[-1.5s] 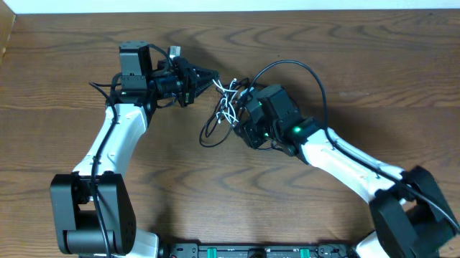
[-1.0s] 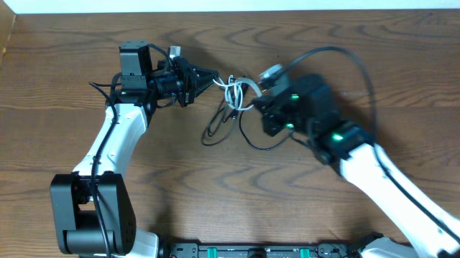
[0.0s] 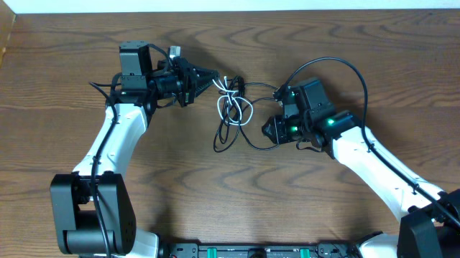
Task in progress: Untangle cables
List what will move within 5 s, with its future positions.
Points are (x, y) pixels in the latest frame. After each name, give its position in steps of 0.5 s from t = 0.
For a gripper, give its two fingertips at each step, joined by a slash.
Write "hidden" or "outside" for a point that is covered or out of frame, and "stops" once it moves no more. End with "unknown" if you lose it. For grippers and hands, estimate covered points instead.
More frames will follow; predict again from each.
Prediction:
white cable: (233, 102) (233, 101) (233, 99) (247, 90) (262, 79) (243, 90) (245, 100) (251, 110) (255, 114) stops
black cable: (246, 117) (246, 117) (247, 117) (250, 117) (253, 116) (255, 114) (257, 115) (258, 117) stops
robot's left gripper: (217, 75)/(217, 74) (217, 75)/(217, 74) (217, 75)/(217, 74) (217, 75)/(217, 74) (218, 75)/(218, 74) (217, 75)/(217, 74) (221, 82)/(221, 81) (241, 112)/(242, 111) stops
robot's right gripper: (263, 129)/(272, 127) (241, 114)/(246, 110) (230, 106)/(230, 106) (263, 80)/(263, 80) (335, 59)/(335, 59) (367, 62)/(367, 62) (309, 82)/(318, 76) (268, 87)/(278, 77) (248, 97)/(257, 89) (277, 98)/(286, 95) (268, 113)/(278, 108)

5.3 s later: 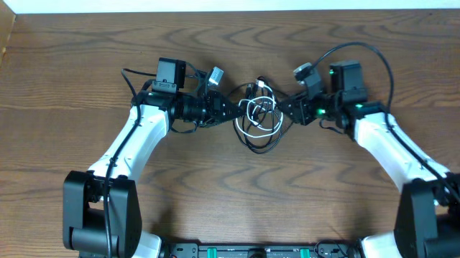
white cable: (260, 113) (260, 114) (260, 114) (260, 114) (260, 114) (261, 112) (263, 109) (277, 99) (280, 102) (305, 118) (330, 129)
black cable: (260, 117) (260, 117) (260, 117) (260, 117) (260, 117) (260, 117) (261, 117) (277, 114) (282, 133) (291, 138) (291, 138)
robot's left gripper: (243, 113)/(243, 113) (243, 113)/(243, 113) (243, 113)/(243, 113) (243, 113)/(243, 113) (243, 113)/(243, 113) (243, 113)/(243, 113) (243, 113)/(243, 113) (242, 112)/(243, 112) (240, 102)/(247, 97) (242, 93)/(248, 78) (234, 109)/(245, 93)
robot's right gripper: (278, 106)/(288, 100) (278, 116)/(286, 109) (280, 112)/(285, 108) (278, 112)/(283, 108) (278, 111)/(283, 107) (275, 105)/(280, 101) (268, 94)/(268, 94) (296, 72)/(296, 72) (296, 75)/(296, 75) (313, 76)/(313, 76) (392, 90)/(392, 90)

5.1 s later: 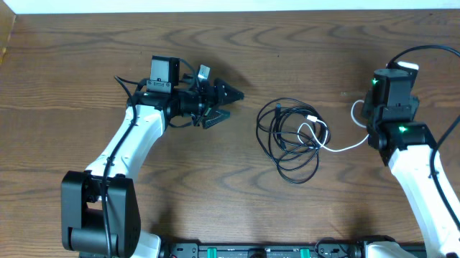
white cable: (335, 131) (335, 128) (328, 131) (328, 131) (328, 131) (328, 131) (327, 131) (326, 132) (323, 134) stops
robot's left gripper: (230, 113)/(243, 96) (214, 115)/(231, 100) (181, 112)/(203, 98) (176, 113)/(198, 99) stops
robot's right gripper: (392, 96)/(392, 96) (374, 109)/(401, 116) (350, 103)/(387, 112) (341, 103)/(376, 112) (341, 103)/(376, 112) (341, 103)/(376, 112) (331, 93)/(358, 99) (321, 112)/(332, 111) (311, 122)/(321, 119) (313, 117)/(313, 117) (309, 126)/(315, 123)

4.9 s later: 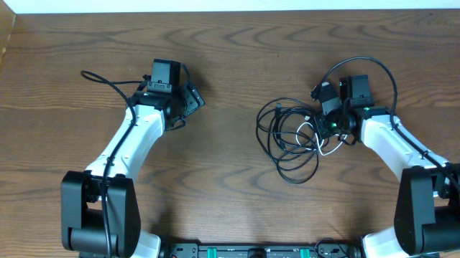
white cable: (321, 136) (321, 135) (322, 134) (321, 136) (321, 139) (314, 147) (304, 156) (295, 160) (291, 161) (290, 160) (302, 153)
black cable: (290, 138) (290, 137) (290, 136) (289, 136) (289, 137) (281, 140) (270, 144) (263, 145) (260, 145) (260, 145) (267, 143)
robot's right gripper: (309, 123)/(316, 120) (309, 119)/(309, 119) (310, 112)/(317, 108) (311, 117)/(321, 113) (318, 118)/(329, 116) (309, 131)/(316, 129) (297, 146)/(303, 144) (289, 156)/(295, 156) (281, 160)/(284, 161) (280, 162)/(280, 162) (308, 117)/(308, 117)

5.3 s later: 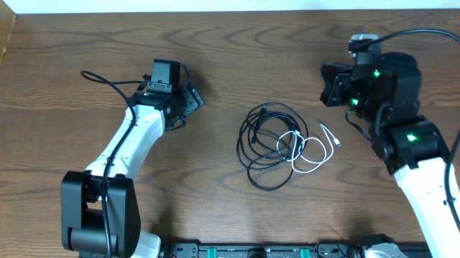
white cable: (308, 148) (307, 149) (305, 151) (310, 153) (305, 142) (283, 130) (290, 136) (287, 139) (285, 141) (284, 143) (282, 145)
robot's left gripper: (176, 113)/(198, 99) (175, 113)/(197, 99) (175, 113)/(198, 99) (175, 113)/(197, 99) (180, 111)/(203, 98) (231, 95)/(246, 91) (219, 108)/(237, 93) (207, 108)/(227, 93) (197, 109)/(221, 96) stops
robot's right gripper: (323, 67)/(323, 67) (318, 129)/(326, 129) (293, 139)/(301, 136) (305, 139)/(305, 139) (286, 118)/(286, 118) (273, 102)/(273, 102) (280, 106)/(281, 106) (274, 127)/(282, 122) (265, 128)/(269, 120) (271, 132)/(275, 124) (268, 134)/(273, 123)

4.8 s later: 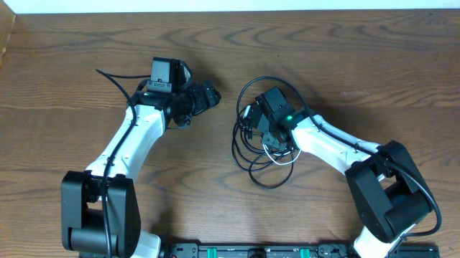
white cable: (282, 145) (281, 144) (280, 143) (278, 142) (290, 117) (308, 96) (303, 98) (300, 97) (295, 102) (293, 103) (288, 103)
black cable: (264, 141) (264, 141) (263, 141) (262, 141) (279, 128) (295, 113) (295, 113) (295, 117) (292, 123) (291, 123) (287, 120)
robot's left gripper: (196, 109)/(220, 96) (196, 109)/(220, 96) (196, 109)/(220, 96) (194, 108)/(214, 93) (209, 92)/(218, 76) (194, 99)/(209, 81) (189, 93)/(207, 76) (248, 95)/(260, 97) (267, 113)/(278, 81) (270, 104)/(274, 86) (266, 89)/(266, 88)
robot's right gripper: (270, 134)/(273, 126) (266, 131)/(271, 118) (273, 130)/(273, 129) (265, 107)/(265, 107) (284, 25)/(284, 25) outside (300, 31)/(300, 31) (296, 32)/(296, 32) (285, 32)/(285, 32) (276, 38)/(276, 38) (271, 48)/(271, 48)

